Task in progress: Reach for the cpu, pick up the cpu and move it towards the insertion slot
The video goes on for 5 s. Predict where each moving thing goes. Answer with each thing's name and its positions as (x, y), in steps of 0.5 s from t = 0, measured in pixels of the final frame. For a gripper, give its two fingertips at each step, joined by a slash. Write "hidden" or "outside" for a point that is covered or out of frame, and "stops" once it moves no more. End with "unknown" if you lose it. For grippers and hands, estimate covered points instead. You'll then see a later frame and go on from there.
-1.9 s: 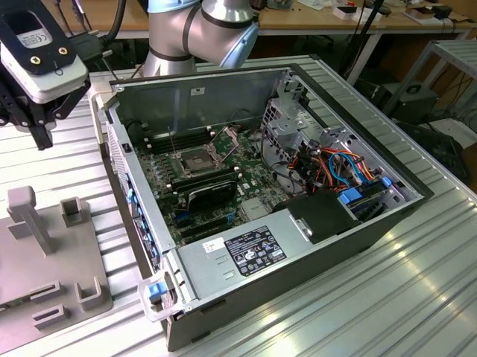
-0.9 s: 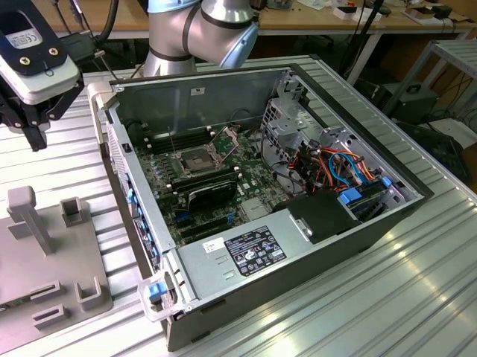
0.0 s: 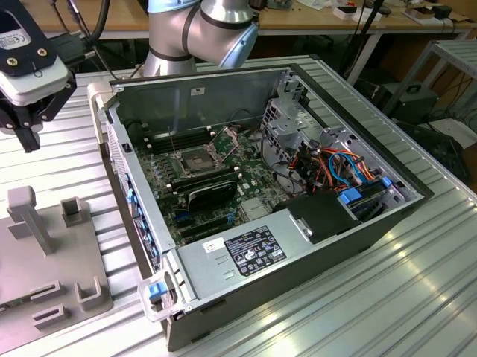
black two-finger robot gripper: (29, 152)/(36, 150) (28, 152)/(35, 150) (25, 153)/(32, 151) (18, 155)/(25, 153) (12, 158)/(19, 156) (6, 160)/(13, 158) (2, 161)/(8, 158) (0, 161)/(4, 159) (0, 161)/(1, 160) outside outside

